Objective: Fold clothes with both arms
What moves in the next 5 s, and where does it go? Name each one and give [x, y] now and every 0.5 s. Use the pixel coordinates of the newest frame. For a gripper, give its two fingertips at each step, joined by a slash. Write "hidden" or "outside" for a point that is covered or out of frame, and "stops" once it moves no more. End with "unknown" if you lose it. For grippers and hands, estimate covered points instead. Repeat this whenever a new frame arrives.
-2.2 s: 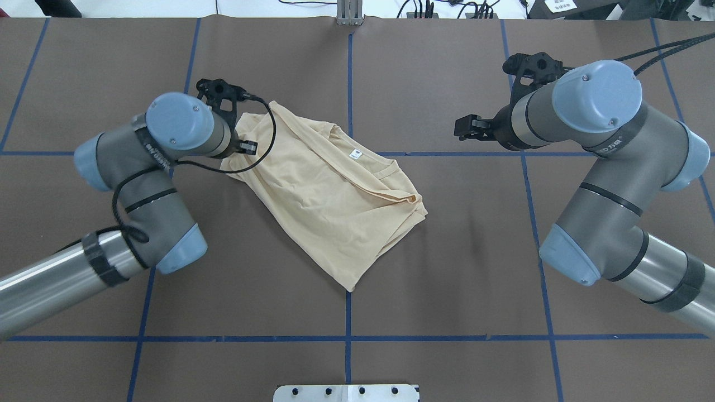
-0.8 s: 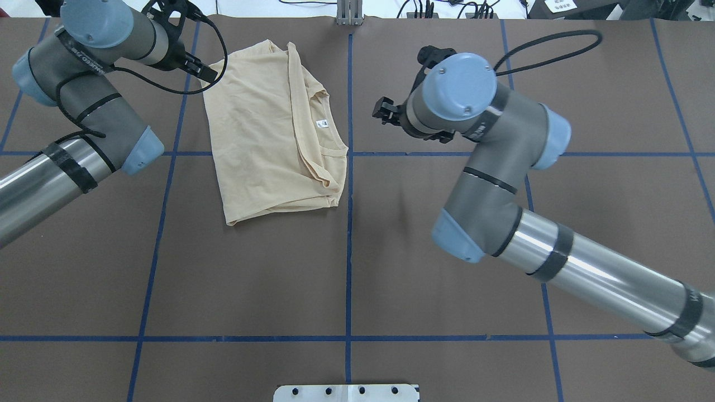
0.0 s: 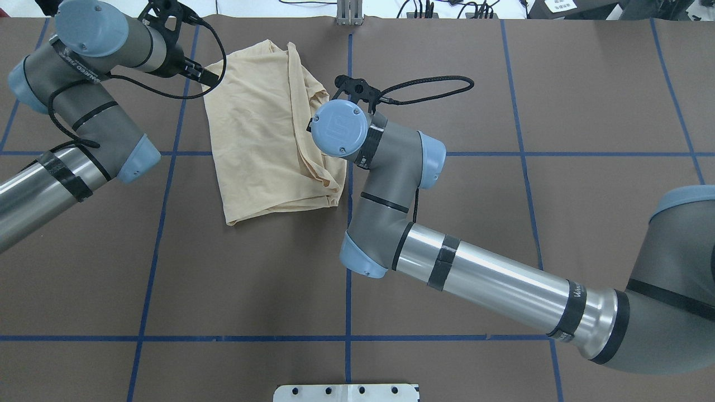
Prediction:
cream shirt: [271, 136] [271, 136] [271, 136] [281, 143] [293, 150] [312, 164] [331, 179] [346, 190] stops
robot's right gripper: [333, 138]/[348, 144] [336, 144]/[349, 149] [338, 147]/[350, 151] [339, 149]/[339, 149] [364, 166]/[364, 166] [410, 214]/[411, 214] [417, 222]/[427, 225] [382, 200]/[422, 207] [372, 216]/[413, 218] [364, 236]/[405, 236] [369, 239]/[410, 237]

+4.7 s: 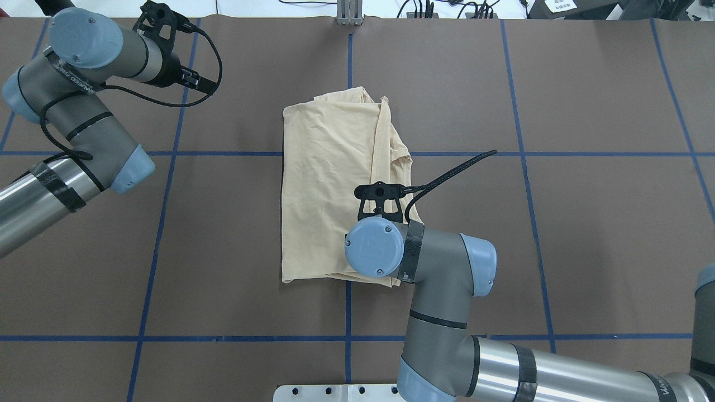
robot's left gripper: [176, 71]/[212, 88] [178, 73]/[213, 90] [184, 77]/[218, 94] [184, 78]/[219, 95] [184, 80]/[219, 97] [185, 85]/[219, 102] [185, 91]/[219, 107] [189, 94]/[223, 109] [189, 97]/[223, 112] [190, 97]/[224, 112] [211, 112]/[246, 120]
robot's right gripper: [365, 240]/[406, 239] [378, 234]/[419, 231] [424, 233]/[466, 228] [429, 232]/[472, 227] [379, 193]/[421, 191] [360, 179]/[388, 178] [367, 178]/[381, 177] [374, 177]/[381, 176] [406, 176]/[406, 176] [414, 169]/[430, 167] [416, 160]/[458, 158]

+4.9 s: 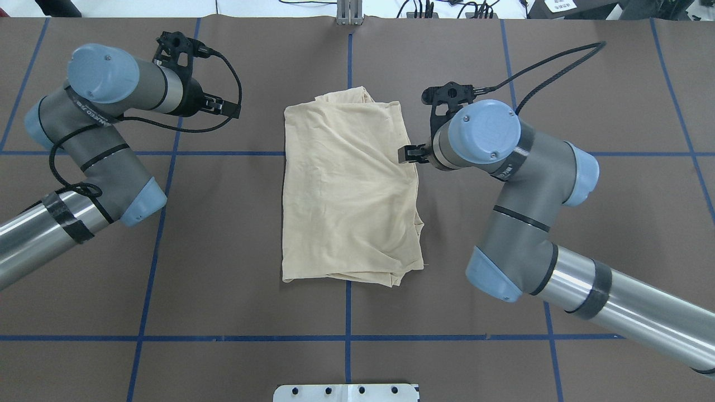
robot's left gripper: [203, 103]/[238, 114] [239, 165]/[275, 168] [260, 236]/[298, 236] [276, 261]/[305, 260] [285, 268]/[305, 268] [283, 269]/[303, 269] [281, 270]/[301, 270] [292, 270]/[296, 269] stops
robot's right gripper: [411, 159]/[450, 157] [450, 170]/[494, 173] [476, 192]/[516, 199] [476, 196]/[516, 203] [474, 196]/[514, 203] [473, 196]/[513, 203] [473, 196]/[513, 203] [472, 196]/[513, 203] [456, 206]/[495, 217] [397, 234]/[434, 254] [378, 259]/[407, 282]

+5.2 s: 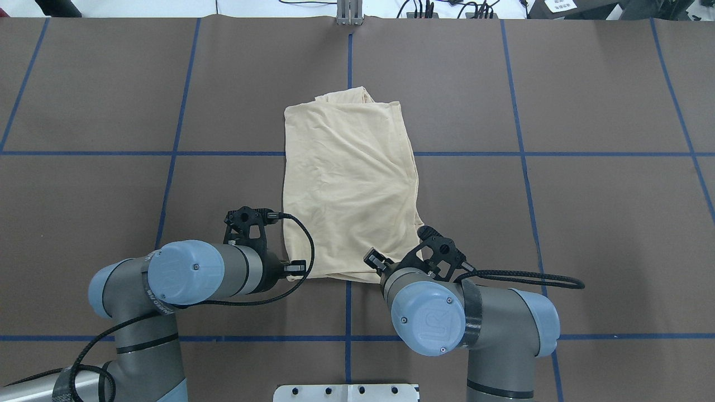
cream shirt: [350, 189] [350, 189] [350, 189] [350, 189] [350, 189] [351, 200] [353, 225] [353, 243] [354, 250] [355, 242] [353, 235]
robot's left gripper: [294, 268]/[295, 268] [295, 268]/[295, 268] [295, 268]/[295, 268] [294, 268]/[295, 268] [295, 268]/[295, 268] [300, 270]/[301, 270] [297, 303]/[298, 303] [294, 316]/[294, 316] [298, 261]/[298, 261] [291, 224]/[291, 223] [288, 198]/[289, 198]
robot's right gripper: [378, 261]/[405, 284] [378, 261]/[403, 283] [380, 262]/[403, 282] [383, 264]/[399, 279] [386, 267]/[388, 269] [386, 257]/[388, 259] [402, 305]/[404, 308] [408, 300]/[411, 302] [393, 225]/[395, 227] [379, 194]/[382, 196] [376, 181]/[379, 183]

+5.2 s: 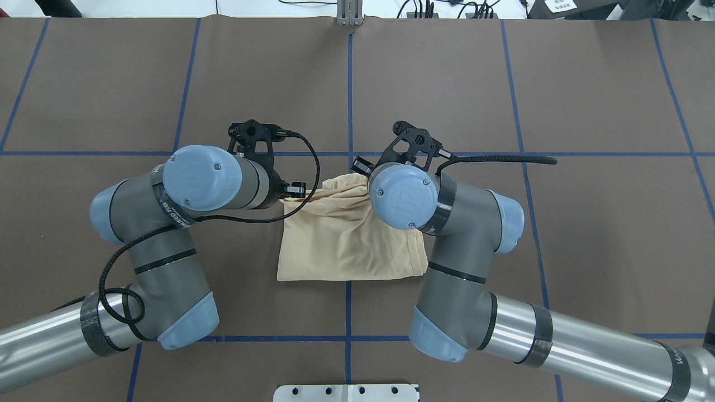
robot's left gripper: [283, 191]/[288, 191] [250, 169]/[289, 178] [242, 162]/[282, 175] [241, 162]/[281, 174] [238, 162]/[278, 174] [166, 158]/[207, 175] [15, 111]/[58, 140] outside outside outside outside
robot's right gripper: [376, 174]/[383, 178] [356, 162]/[393, 182] [341, 200]/[379, 214] [359, 171]/[399, 177] [392, 128]/[433, 130] [500, 113]/[546, 109] [661, 127]/[709, 116] outside outside outside outside

